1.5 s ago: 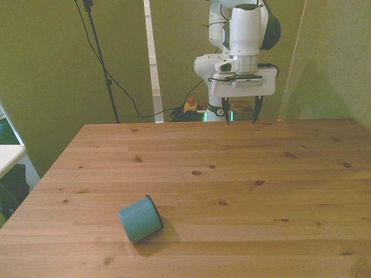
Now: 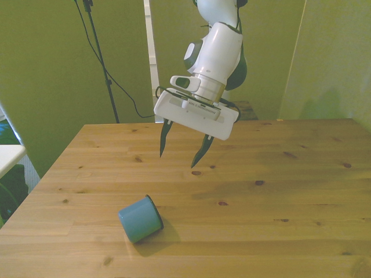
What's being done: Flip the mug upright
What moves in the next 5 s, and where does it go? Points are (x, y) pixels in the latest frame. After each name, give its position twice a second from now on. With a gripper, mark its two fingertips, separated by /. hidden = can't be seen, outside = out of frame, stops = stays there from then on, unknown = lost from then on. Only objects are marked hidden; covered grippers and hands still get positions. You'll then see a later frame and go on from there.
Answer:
blue enamel mug: (141, 219) (141, 219) (141, 219) (141, 219) (141, 219) (140, 219) (137, 219) (135, 214) (148, 186) (182, 173) (214, 172)
gripper: (162, 156)/(191, 166) (149, 166)/(177, 179) (137, 184)/(164, 200) (122, 191)/(147, 212) (117, 188)/(140, 212) (117, 189)/(138, 213) (123, 196)/(135, 210) (128, 202)/(130, 205) (125, 181)/(125, 181) (168, 164)/(168, 164) (200, 168)/(200, 168)

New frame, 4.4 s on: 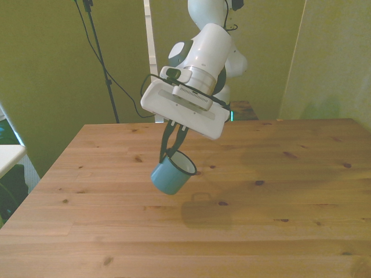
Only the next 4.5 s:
blue enamel mug: (173, 172) (217, 176) (205, 158) (206, 163) (205, 175) (205, 188) (206, 196) (208, 199) stops
gripper: (158, 160)/(159, 160) (201, 174)/(201, 174) (188, 154)/(188, 154) (191, 158)/(191, 158) (190, 172)/(190, 172) (189, 186)/(189, 186) (192, 196)/(192, 196) (192, 198)/(192, 198) (189, 198)/(194, 198) (191, 172)/(212, 169)

